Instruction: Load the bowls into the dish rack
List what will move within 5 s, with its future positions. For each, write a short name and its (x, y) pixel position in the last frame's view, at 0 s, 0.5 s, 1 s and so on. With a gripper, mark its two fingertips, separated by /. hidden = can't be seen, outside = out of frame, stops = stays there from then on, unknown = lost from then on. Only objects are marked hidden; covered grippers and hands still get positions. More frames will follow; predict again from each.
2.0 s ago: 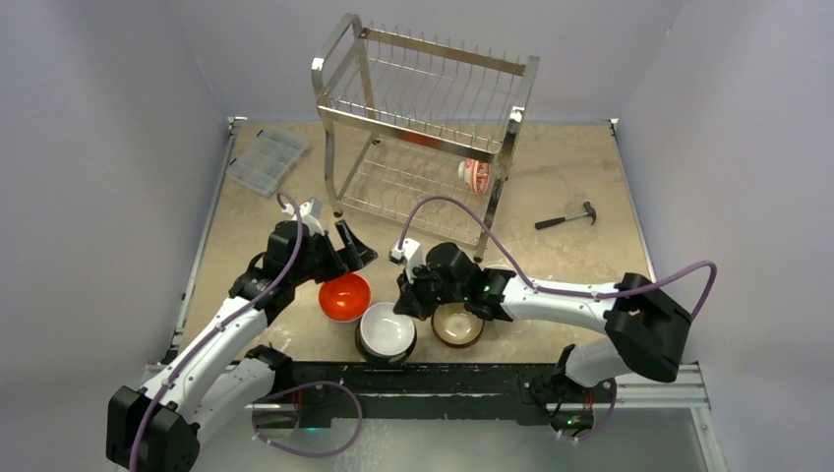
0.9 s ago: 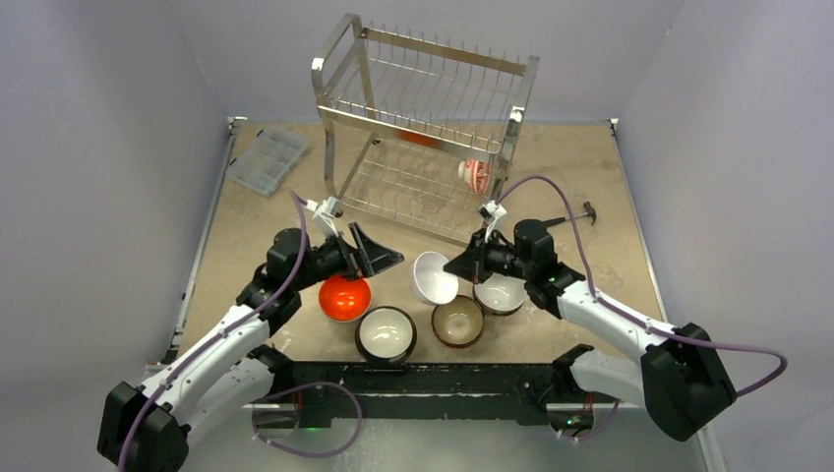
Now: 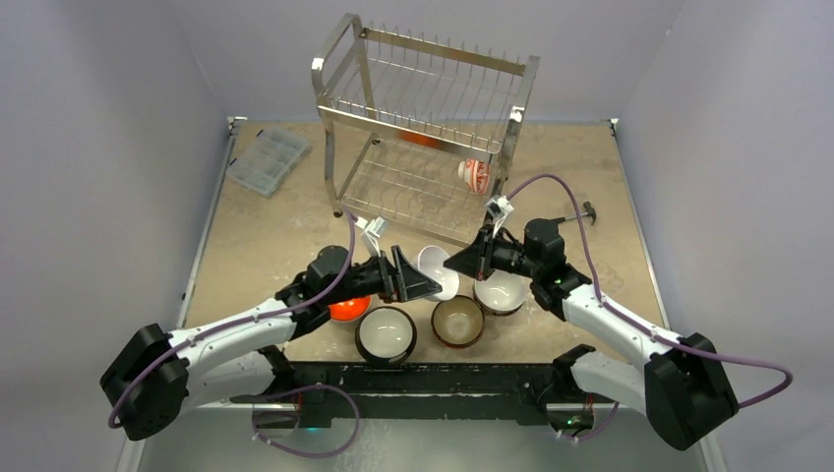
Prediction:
small white bowl: (438, 272) (439, 270) (439, 272) (432, 269) (425, 265) (421, 258) (422, 247) (428, 210) (440, 184) (434, 170) (432, 167)
robot's left gripper: (425, 286)/(440, 286) (429, 283)/(439, 282) (427, 285)/(438, 284) (425, 282)/(436, 282) (419, 281)/(431, 283) (408, 271)/(423, 274) (413, 257)/(430, 260) (419, 223)/(434, 223) (432, 196)/(446, 195) (426, 180)/(442, 181) (423, 174)/(440, 178)
robot's right gripper: (445, 261)/(445, 261) (448, 259)/(448, 259) (444, 263)/(452, 257) (443, 265)/(455, 256) (449, 262)/(465, 249) (461, 254)/(481, 241) (470, 252)/(494, 241) stops

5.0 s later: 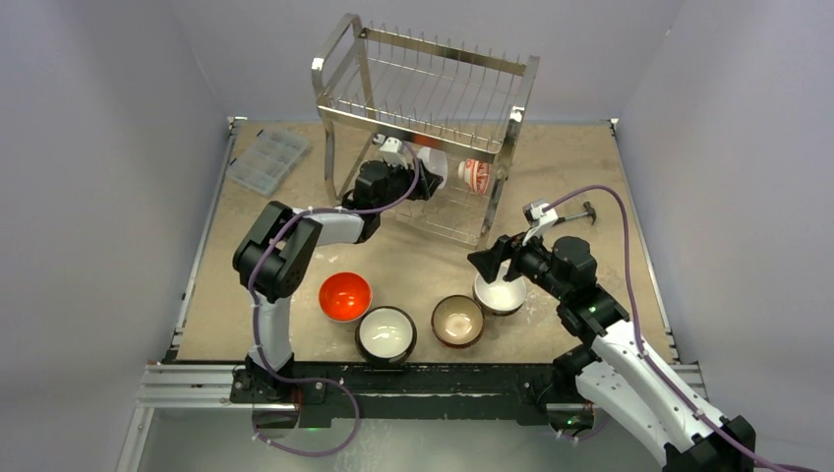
small white bowl: (431, 167) (435, 165) (440, 166) (444, 167) stops
robot's left gripper: (423, 174)/(440, 178) (425, 167)/(443, 173) (427, 163)/(445, 169) (434, 161)/(452, 170) (441, 169)/(458, 180) (430, 169)/(458, 184) (417, 173)/(448, 187) (401, 199)/(432, 213) (371, 223)/(404, 228) (348, 263)/(375, 255) (328, 277)/(355, 265)

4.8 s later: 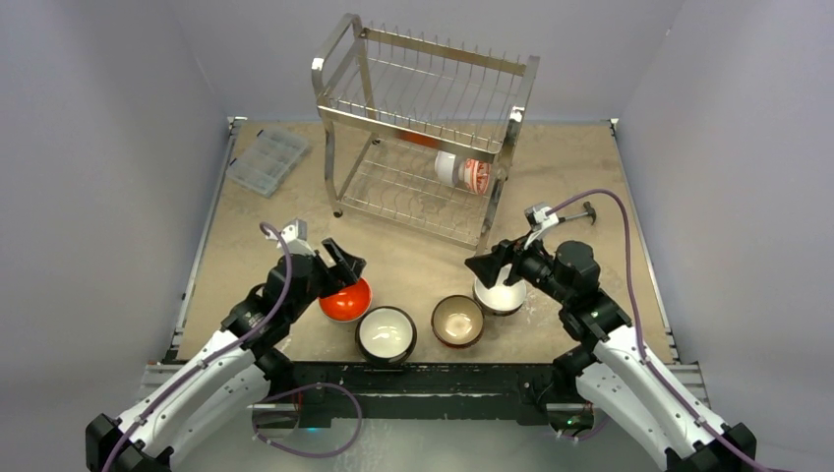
brown bowl: (457, 321) (457, 321) (457, 321) (457, 321) (457, 321) (457, 321) (457, 321) (457, 321) (459, 321) (460, 320) (444, 309)
robot's left gripper: (336, 271)/(362, 261) (320, 280)/(344, 266) (315, 288)/(332, 278) (320, 289)/(330, 283) (318, 279)/(335, 270) (329, 269)/(353, 259) (357, 268)/(380, 262) (395, 287)/(416, 290) (437, 296)/(451, 304) (445, 304)/(448, 305) (417, 290)/(419, 291)
robot's right gripper: (466, 259)/(491, 247) (463, 261)/(486, 249) (461, 262)/(484, 250) (461, 262)/(484, 250) (455, 268)/(475, 254) (428, 296)/(443, 278) (427, 292)/(444, 274) (445, 270)/(467, 252) (461, 266)/(485, 252) (460, 268)/(485, 255) (443, 285)/(465, 271)

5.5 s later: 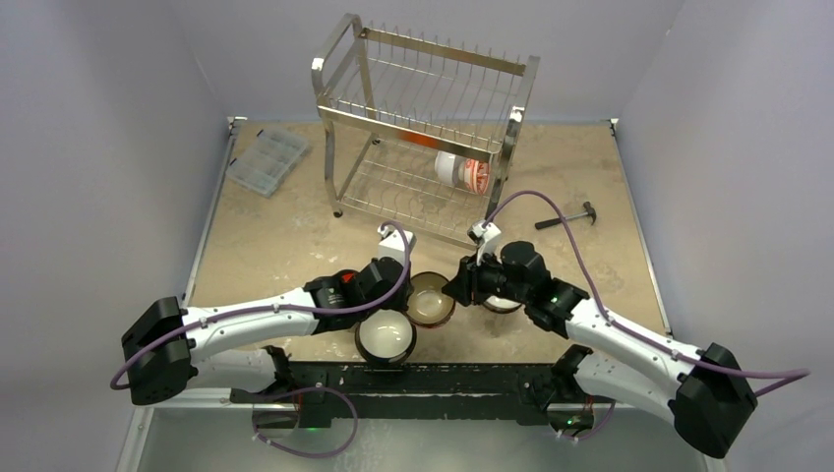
brown bowl: (429, 299) (433, 299) (438, 299) (439, 301) (443, 293) (446, 286) (448, 281) (450, 276) (453, 273) (450, 261) (438, 233)
robot's left gripper: (409, 286)/(412, 287) (409, 283)/(419, 286) (397, 277)/(432, 287) (407, 268)/(439, 274) (411, 268)/(435, 269) (418, 276)/(435, 277) (431, 292)/(448, 293) (436, 287)/(449, 288) (437, 288)/(449, 287) (441, 272)/(454, 268) (419, 245)/(432, 236)
robot's right gripper: (442, 288)/(451, 282) (450, 283)/(450, 282) (451, 282)/(452, 282) (451, 288)/(452, 287) (458, 275)/(458, 275) (457, 269)/(457, 269) (460, 263)/(460, 262) (460, 264)/(461, 264) (461, 261)/(463, 260) (457, 253)/(473, 248) (454, 235)/(477, 231)

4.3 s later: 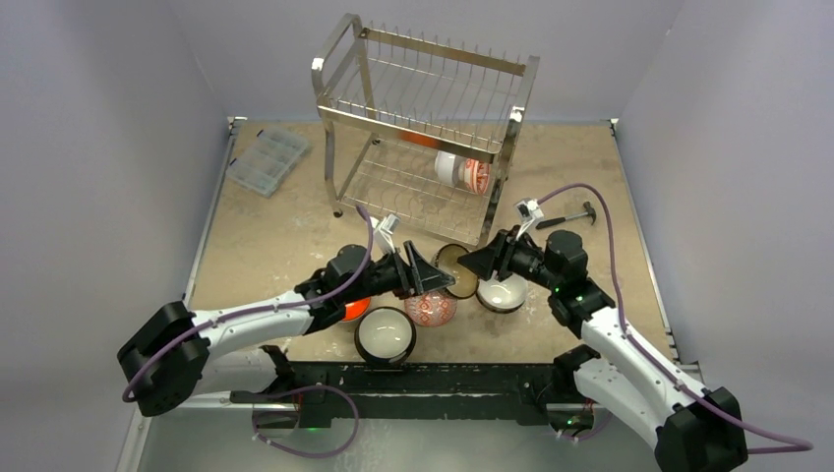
brown bowl: (455, 271) (442, 242) (430, 214) (422, 200) (413, 186) (408, 180) (407, 177) (413, 172) (418, 172) (419, 172) (417, 182)
robot's left gripper: (440, 281)/(452, 278) (424, 254)/(438, 246) (415, 226)/(428, 217) (415, 216)/(429, 209) (398, 196)/(417, 192) (393, 186)/(413, 187) (395, 182)/(416, 186) (404, 160)/(411, 162) (402, 156)/(403, 156) (389, 180)/(408, 175) (410, 189)/(413, 186)
robot's right gripper: (458, 258)/(468, 254) (456, 237)/(478, 231) (452, 234)/(476, 230) (458, 233)/(485, 227) (461, 234)/(488, 228) stops

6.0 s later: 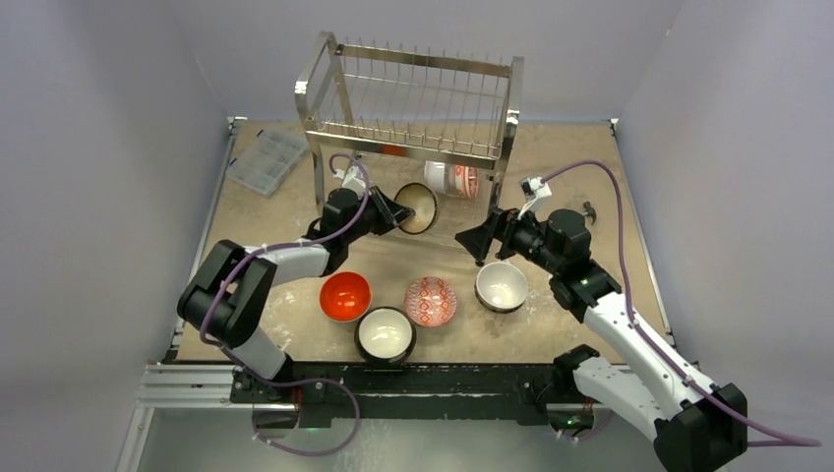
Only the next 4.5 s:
brown bowl: (414, 209) (431, 234) (447, 252) (456, 255) stops
robot's left gripper: (410, 212)/(412, 211) (426, 229)/(429, 229) (441, 249)/(445, 249) (435, 234)/(451, 236) (402, 228)/(428, 227) (435, 255)/(447, 257) (448, 268)/(458, 269) (449, 260)/(459, 259) (454, 264)/(462, 262) (432, 256)/(444, 254)
robot's right gripper: (457, 234)/(483, 227) (454, 236)/(476, 225) (449, 245)/(467, 238) (462, 242)/(464, 242) (462, 245)/(464, 245) (459, 245)/(461, 244) (459, 244)/(461, 242) (459, 244)/(461, 243) (456, 243)/(468, 238) (450, 243)/(472, 232)

